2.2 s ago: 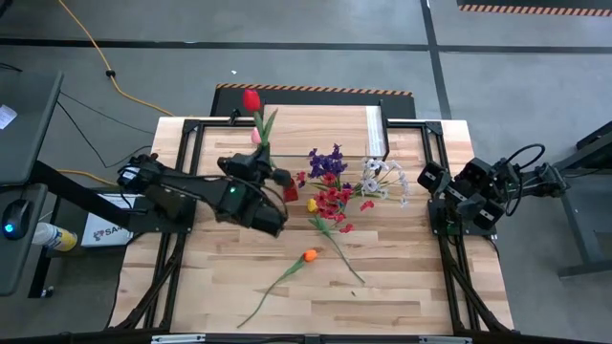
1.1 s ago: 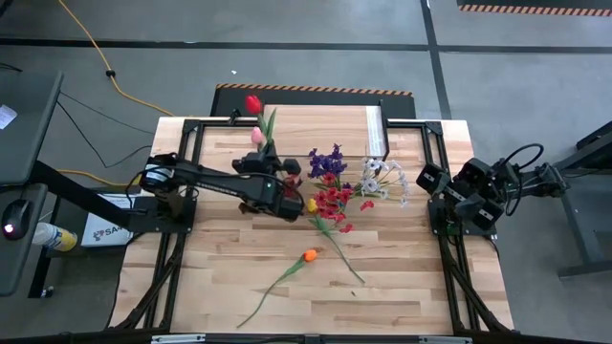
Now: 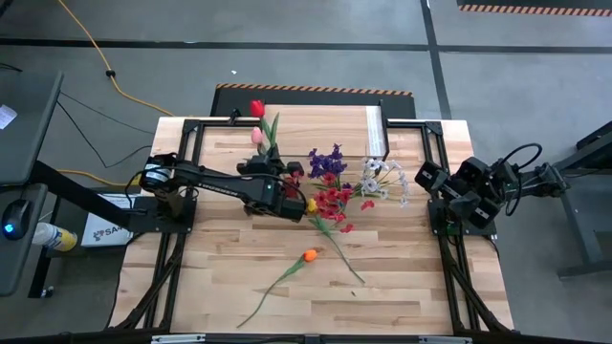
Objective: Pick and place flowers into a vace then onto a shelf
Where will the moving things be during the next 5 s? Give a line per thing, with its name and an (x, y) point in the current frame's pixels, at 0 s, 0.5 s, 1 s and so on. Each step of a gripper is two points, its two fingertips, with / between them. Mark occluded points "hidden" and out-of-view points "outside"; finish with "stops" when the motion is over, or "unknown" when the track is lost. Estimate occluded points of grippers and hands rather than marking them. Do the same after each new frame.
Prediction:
red tulip: (267, 139) (266, 154) (269, 163) (274, 165) (278, 164) (279, 163) (278, 162) stops

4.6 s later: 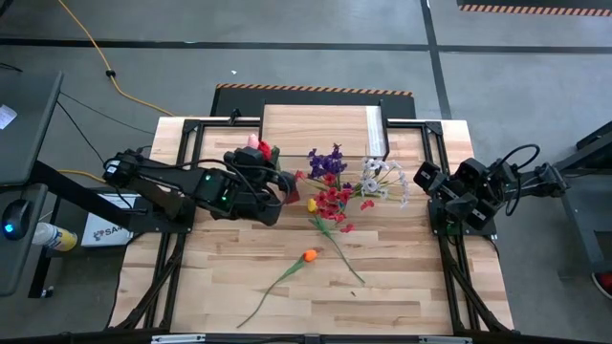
red tulip: (274, 161) (274, 161) (276, 162) (273, 162) (273, 162) (273, 162) (276, 161) (278, 163) (278, 167) (278, 171) (277, 175)
robot's left gripper: (278, 149)/(279, 149) (280, 148)/(281, 149) (282, 154)/(283, 154) (275, 151)/(276, 152) (273, 149)/(273, 149) (276, 149)/(276, 149) (279, 149)/(280, 149) (279, 153)/(284, 155) (281, 155)/(285, 156) (283, 158)/(291, 162) (280, 157)/(294, 164)

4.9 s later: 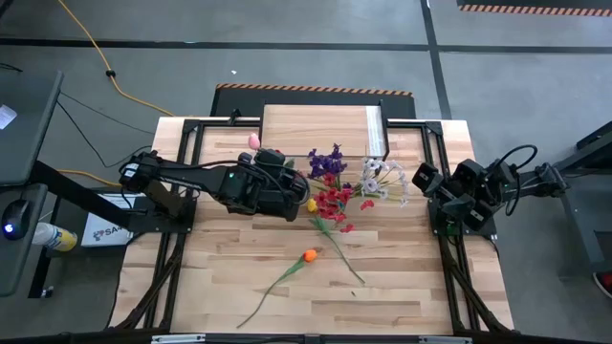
red tulip: (277, 174) (275, 179) (273, 185) stops
robot's left gripper: (280, 157)/(294, 163) (279, 159)/(295, 167) (277, 149)/(294, 158) (285, 192)/(293, 208) (247, 270)/(255, 288) (261, 281)/(268, 299) (273, 277)/(280, 295) (280, 285)/(286, 302) (277, 272)/(285, 286) (279, 264)/(288, 276) (280, 269)/(289, 281)

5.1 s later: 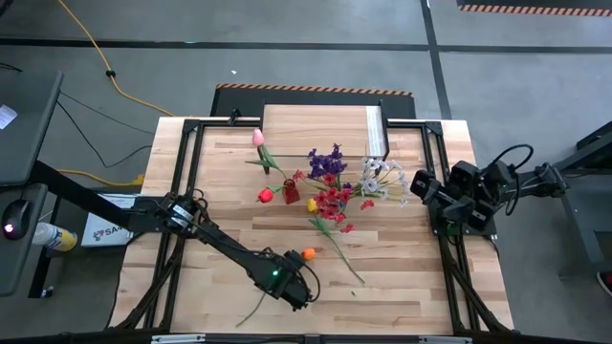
orange tulip: (282, 278) (285, 282) (286, 287) (262, 263) (254, 179) (253, 110) (255, 103) (263, 115) (271, 127) (272, 133) (272, 138)
robot's left gripper: (280, 271)/(289, 283) (284, 279)/(286, 281) (284, 284)/(285, 285) (274, 272)/(274, 273) (259, 171)/(260, 172) (252, 110)/(254, 111) (247, 95)/(248, 96) (261, 108)/(262, 108) (271, 126)/(272, 127) (270, 134)/(271, 134) (270, 136)/(271, 136)
robot's right gripper: (441, 213)/(424, 203) (440, 214)/(422, 203) (439, 213)/(422, 203) (440, 213)/(422, 203) (437, 208)/(421, 197) (430, 196)/(417, 184) (427, 191)/(415, 179) (426, 192)/(414, 180) stops

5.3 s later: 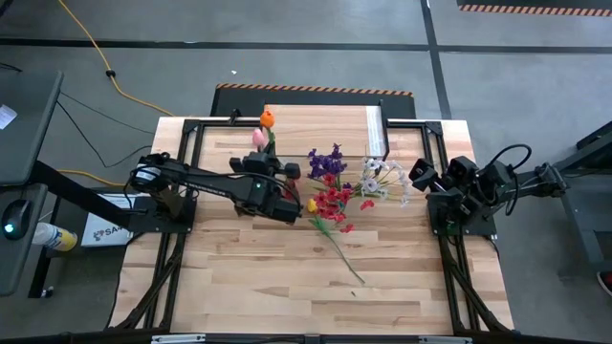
orange tulip: (272, 141) (275, 149) (278, 156) stops
robot's left gripper: (272, 141)/(273, 141) (270, 144)/(274, 144) (266, 144)/(278, 145) (262, 139)/(277, 140) (260, 118)/(277, 121) (295, 179)/(305, 191) (313, 267)/(325, 275) (333, 273)/(346, 272) (337, 265)/(349, 261) (334, 258)/(346, 253) (332, 253)/(344, 248)
robot's right gripper: (426, 196)/(413, 184) (426, 196)/(413, 184) (426, 196)/(413, 184) (426, 196)/(413, 184) (426, 196)/(414, 184) (427, 193)/(415, 180) (433, 186)/(421, 173) (470, 171)/(458, 156) (491, 170)/(476, 155) (490, 173)/(476, 157) (490, 175)/(476, 159)

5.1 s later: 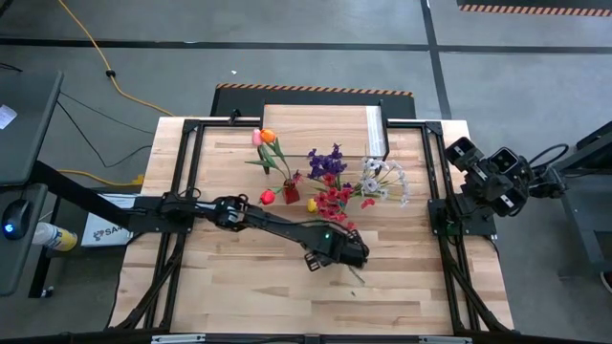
yellow tulip: (331, 236) (329, 237) (326, 239) (323, 251) (322, 243) (313, 250) (289, 205) (263, 151) (252, 123) (258, 126) (254, 129)
robot's left gripper: (332, 254)/(343, 248) (331, 258)/(342, 252) (332, 258)/(334, 256) (333, 265)/(333, 265) (334, 263)/(334, 263) (328, 274)/(328, 274) (308, 262)/(308, 262) (280, 190)/(280, 190) (266, 138)/(266, 138) (274, 148)/(274, 148) (258, 145)/(258, 145)
robot's right gripper: (490, 176)/(475, 160) (491, 179)/(475, 163) (491, 179)/(475, 163) (490, 178)/(475, 162) (483, 176)/(469, 160) (478, 172)/(465, 156) (474, 167)/(463, 150) (472, 165)/(463, 149) (472, 165)/(463, 149) (470, 163)/(462, 147) (467, 163)/(459, 147)

